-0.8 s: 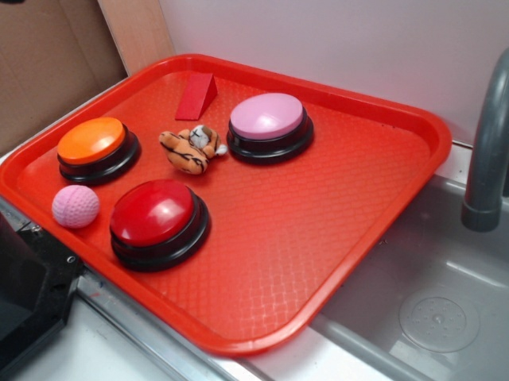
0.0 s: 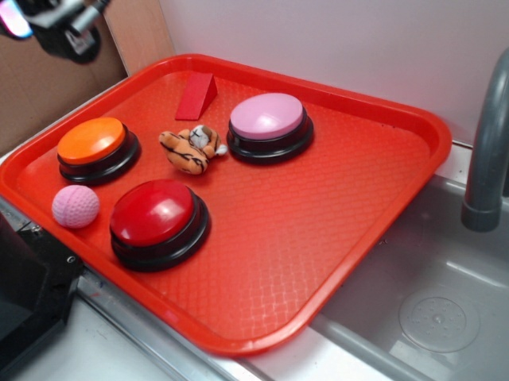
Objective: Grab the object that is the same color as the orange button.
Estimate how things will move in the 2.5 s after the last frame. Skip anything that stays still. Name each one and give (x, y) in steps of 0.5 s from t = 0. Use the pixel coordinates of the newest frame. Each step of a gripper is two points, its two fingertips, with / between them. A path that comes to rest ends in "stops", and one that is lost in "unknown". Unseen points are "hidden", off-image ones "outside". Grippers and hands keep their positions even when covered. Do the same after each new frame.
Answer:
orange plush tiger: (192, 148) (192, 149) (192, 150) (186, 143) (176, 131) (169, 121)
robot's right gripper: (35, 44)/(83, 63) (120, 106)/(170, 120) (160, 138)/(209, 154) (185, 156)/(228, 173) (190, 162)/(218, 174) (167, 115)/(196, 129)

